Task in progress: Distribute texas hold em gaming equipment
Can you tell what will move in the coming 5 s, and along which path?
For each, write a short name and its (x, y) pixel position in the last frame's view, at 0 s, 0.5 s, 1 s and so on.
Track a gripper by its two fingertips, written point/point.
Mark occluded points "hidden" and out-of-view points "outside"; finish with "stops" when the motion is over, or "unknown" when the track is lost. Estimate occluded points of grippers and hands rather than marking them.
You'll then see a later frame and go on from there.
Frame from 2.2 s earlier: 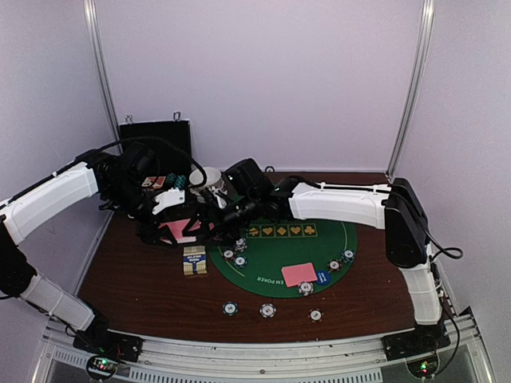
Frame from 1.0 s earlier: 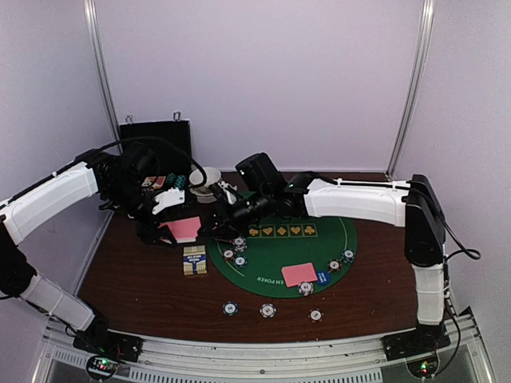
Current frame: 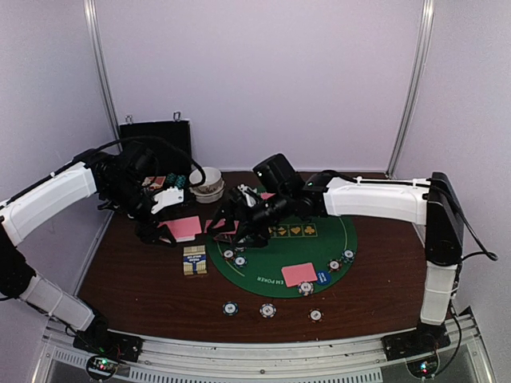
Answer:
red-backed black-suit playing card: (184, 227) (183, 226) (182, 225) (182, 225) (182, 225) (182, 224) (182, 224) (182, 224) (183, 223) (188, 218) (202, 214)
robot's right gripper: (208, 232)/(232, 245) (208, 257)/(237, 264) (222, 215)/(260, 211) (257, 216)/(294, 218) (220, 213)/(241, 224) (194, 217)/(205, 228) (192, 222)/(200, 230) (196, 230)/(198, 231) (197, 230)/(197, 230) (202, 222)/(202, 222) (210, 218)/(210, 218)

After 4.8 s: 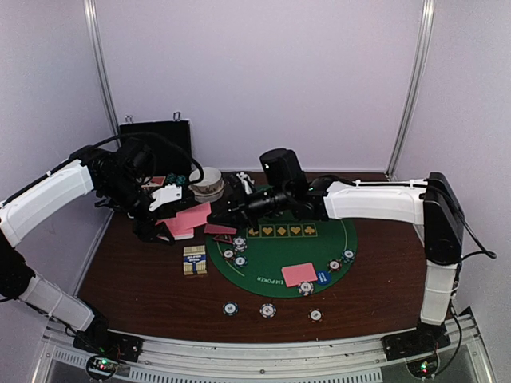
red-backed black-suit playing card: (193, 216) (219, 209) (248, 203) hidden hidden hidden (263, 234) stops
robot's right gripper: (208, 221)/(208, 221) (232, 212)/(232, 212) (259, 205)/(259, 205) (274, 216)/(274, 216) (267, 225)/(267, 225) (275, 246)/(276, 228) (266, 198)/(292, 176) (239, 199)/(264, 210) (203, 223)/(227, 240) (186, 217)/(207, 237) (175, 217)/(195, 239)

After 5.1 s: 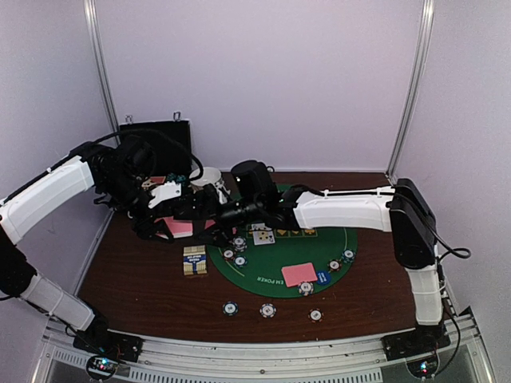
red-backed black-suit playing card: (174, 224) (174, 224) (175, 223) (176, 223) (180, 223) (180, 223) (180, 223) (181, 224) stops
robot's right gripper: (174, 218)/(193, 240) (169, 221)/(187, 243) (163, 224)/(181, 245) (172, 227)/(188, 244) (180, 226)/(194, 241) (187, 220)/(203, 237) (171, 222)/(187, 240) (174, 225)/(186, 240) (181, 224)/(192, 237) (190, 221)/(196, 228) (195, 224)/(198, 228)

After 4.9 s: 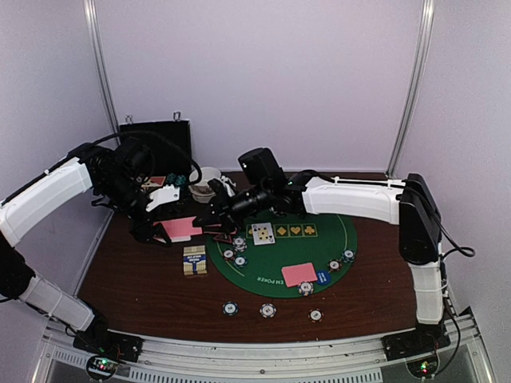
red-backed black-suit playing card: (184, 227) (182, 225) (181, 225) (183, 225) (217, 213) (258, 208) (271, 228) hidden hidden (277, 232) (277, 232)
robot's right gripper: (194, 225)/(197, 228) (195, 221)/(199, 225) (193, 221)/(194, 222) (195, 224)/(195, 224) (227, 211)/(227, 211) (272, 203)/(272, 203) (277, 217)/(277, 217) (276, 226)/(276, 225) (278, 239)/(282, 216) (268, 192)/(291, 167) (240, 182)/(271, 179)

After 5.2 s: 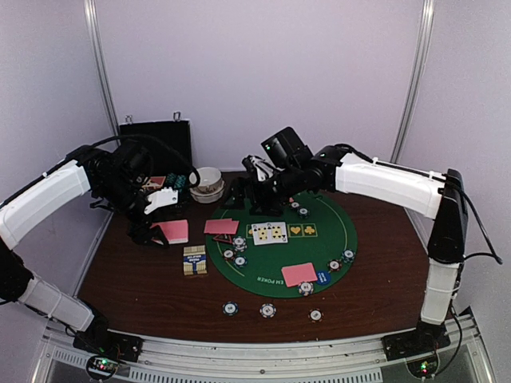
red-backed red-suit playing card: (170, 230) (170, 229) (170, 227) (170, 227) (171, 227) (178, 227) (185, 227) (187, 227) (186, 226) (196, 228) (196, 227)
robot's right gripper: (222, 206)/(250, 213) (190, 221)/(215, 238) (176, 224)/(199, 244) (162, 227)/(183, 249) (157, 228)/(176, 251) (162, 231)/(182, 253) (173, 228)/(192, 248) (171, 225)/(191, 247) (164, 218)/(182, 242) (183, 219)/(197, 239) (190, 220)/(197, 230)

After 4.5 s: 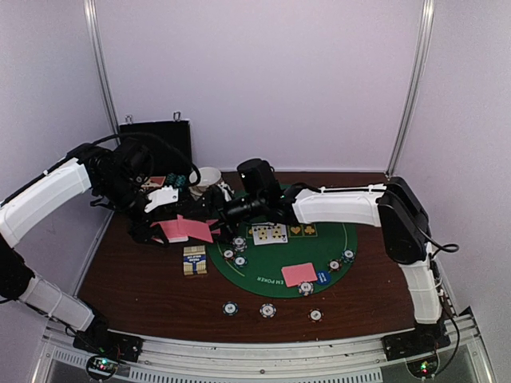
red-backed red-suit playing card: (195, 229) (196, 227) (197, 226) hidden hidden hidden hidden hidden (288, 231) stops
robot's right gripper: (184, 217)/(198, 237) (191, 220)/(197, 230) (199, 223)/(199, 223) (218, 219)/(218, 219) (275, 192)/(275, 192) (291, 202)/(291, 202) (282, 223)/(282, 223) (276, 234)/(290, 207) (258, 180)/(292, 168) (205, 222)/(232, 233) (181, 225)/(203, 243)

